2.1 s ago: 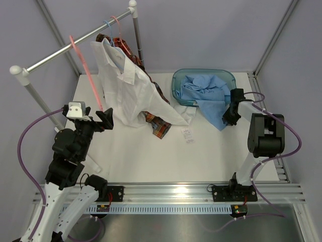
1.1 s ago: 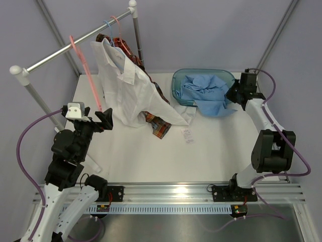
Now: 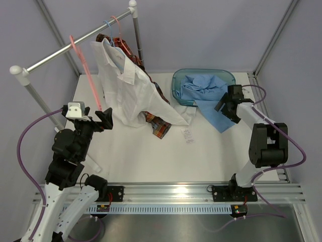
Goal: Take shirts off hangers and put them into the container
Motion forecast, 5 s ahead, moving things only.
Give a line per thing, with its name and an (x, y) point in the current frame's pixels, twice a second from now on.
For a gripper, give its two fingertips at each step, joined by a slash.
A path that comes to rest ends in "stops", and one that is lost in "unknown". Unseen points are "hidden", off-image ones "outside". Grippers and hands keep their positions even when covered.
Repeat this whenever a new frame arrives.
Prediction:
blue shirt: (208, 98) (208, 98) (208, 98) (207, 96) (205, 88) (205, 87) (205, 90) stops
robot's left gripper: (90, 107)/(111, 108) (90, 107)/(111, 108) (90, 107)/(111, 108) (88, 107)/(109, 108) (88, 108)/(109, 108) (87, 108)/(108, 108) (87, 108)/(108, 107) (87, 108)/(108, 107) (89, 111)/(110, 111) (88, 125)/(108, 125) (92, 129)/(111, 129)
robot's right gripper: (219, 111)/(232, 120) (222, 118)/(234, 126) (223, 120)/(231, 126) (226, 122)/(226, 122) (221, 86)/(221, 86) (204, 67)/(204, 67) (197, 91)/(201, 93) (198, 70)/(211, 75) (194, 65)/(211, 64) (144, 74)/(156, 63) (131, 84)/(140, 75)

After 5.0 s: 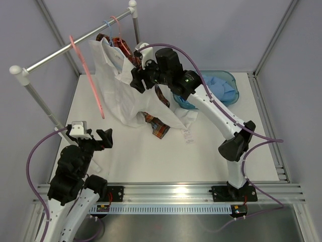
white shirt: (132, 91) (131, 91) (129, 91) (128, 90) (132, 84) (138, 99) (143, 112) (147, 118) (151, 125) stops
blue wire hanger: (116, 59) (114, 58) (113, 57) (111, 57) (114, 46) (130, 75) (144, 98) (152, 108) (160, 117) (162, 118) (163, 117)
red plaid shirt: (137, 85) (137, 85) (136, 85) (135, 85) (133, 85) (132, 82) (131, 79) stops
robot's left gripper: (92, 129)/(111, 129) (92, 129)/(111, 129) (92, 129)/(111, 129) (92, 129)/(111, 129) (92, 129)/(111, 129) (95, 128)/(113, 129) (113, 110)/(129, 115) (142, 101)/(157, 110) (161, 100)/(177, 108) (162, 93)/(174, 98) (167, 95)/(175, 99)
robot's right gripper: (131, 85)/(140, 75) (128, 78)/(134, 72) (125, 77)/(131, 71) (128, 73)/(128, 73) (135, 67)/(135, 67) (151, 95)/(151, 95) (173, 119)/(173, 119) (181, 131)/(181, 131) (182, 132)/(182, 132) (184, 133)/(184, 133) (185, 134)/(185, 134)

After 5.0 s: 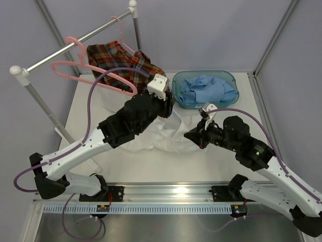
white shirt: (152, 126) (155, 127) (158, 128) (158, 125) (158, 125) (158, 126) (157, 130) (156, 132) (156, 133) (157, 132) (160, 129)
blue wire hanger: (164, 117) (165, 115) (168, 112) (170, 106) (172, 106) (171, 108) (163, 112) (158, 115) (155, 118) (156, 117) (161, 109)
robot's left gripper: (168, 96)/(175, 99) (170, 97)/(172, 98) (170, 93)/(171, 93) (171, 88)/(172, 89) (172, 88)/(174, 88) (169, 91)/(170, 91) (156, 99)/(157, 100) (151, 103)/(153, 103) (146, 107)/(147, 107) (146, 107)/(147, 107) (151, 96)/(152, 96)
robot's right gripper: (185, 134)/(185, 134) (186, 134)/(188, 133) (198, 125)/(211, 119) (190, 121)/(202, 119) (184, 116)/(197, 116) (196, 115)/(196, 115) (210, 116)/(210, 116) (208, 120)/(208, 120) (209, 119)/(209, 119) (210, 119)/(210, 119) (206, 118)/(217, 118)

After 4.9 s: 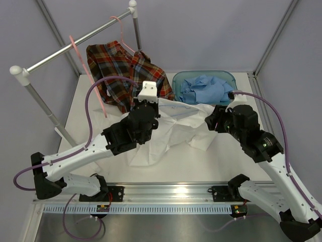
white shirt: (160, 129) (160, 128) (161, 129) (161, 130) (160, 130) (160, 132) (157, 135) (153, 139) (151, 139) (149, 140) (147, 139)
blue wire hanger: (161, 109) (162, 107) (161, 109) (160, 111) (157, 114) (162, 114) (168, 115) (170, 122) (165, 121) (163, 120) (162, 121)
robot's left gripper: (151, 96)/(152, 96) (151, 95)/(152, 95) (151, 96)/(153, 96) (150, 105)/(151, 105) (149, 106)/(150, 106) (153, 103)/(154, 103) (155, 101)/(156, 101) (166, 108)/(167, 108) (161, 104)/(162, 105) (156, 105)/(157, 106) (153, 105)/(154, 105)
robot's right gripper: (206, 118)/(217, 118) (200, 112)/(213, 112) (200, 104)/(204, 104) (204, 103)/(204, 103) (203, 107)/(203, 107) (211, 122)/(223, 122) (212, 125)/(225, 121) (198, 117)/(209, 109) (190, 125)/(198, 118) (187, 128)/(194, 121) (187, 130)/(190, 127)

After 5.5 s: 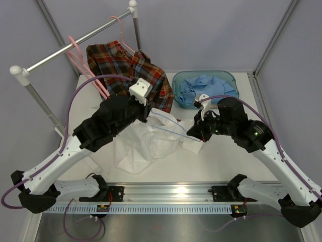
white shirt: (145, 139) (147, 137) (149, 136) (150, 135) (152, 135) (152, 135) (152, 135) (152, 135) (152, 135) (153, 138) (158, 141)
blue wire hanger: (161, 122) (172, 121) (176, 116) (157, 94) (137, 72) (119, 59) (113, 63) stops
thick pink plastic hanger: (92, 78) (92, 78) (92, 78) (92, 77) (91, 77) (91, 77) (92, 78) (92, 77) (91, 75) (90, 72) (89, 72)
robot's left gripper: (153, 102)/(154, 103) (142, 97)/(161, 107) (133, 101)/(153, 108) (128, 107)/(147, 115) (128, 127)/(145, 137) (127, 133)/(143, 143) (121, 131)/(139, 139) (119, 131)/(137, 138) (116, 130)/(134, 136) (112, 129)/(131, 134) (112, 129)/(131, 134)
robot's right gripper: (188, 132)/(188, 132) (195, 136)/(195, 136) (209, 141)/(209, 141) (205, 120)/(205, 120) (172, 91)/(172, 91) (142, 75)/(142, 75) (133, 78)/(133, 78) (138, 93)/(149, 80) (151, 128)/(165, 118) (140, 141)/(155, 136) (165, 147)/(165, 147)

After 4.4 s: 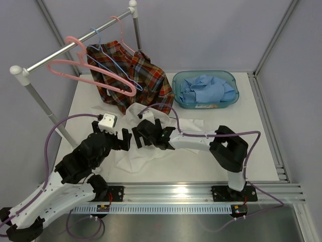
white shirt: (152, 137) (153, 144) (189, 119) (204, 96) (204, 79) (204, 91) (204, 99) (206, 98) (207, 97) (207, 97) (209, 95)
red plaid shirt: (130, 80) (132, 84) (133, 85) stops
robot's right gripper: (139, 141)/(154, 135) (161, 146)/(161, 146) (200, 110)/(200, 110) (230, 45)/(230, 45) (215, 44)/(215, 44) (199, 80)/(199, 80) (201, 91)/(201, 91) (205, 71)/(217, 73) (188, 118)/(203, 118) (184, 126)/(198, 128) (193, 123)/(193, 123)

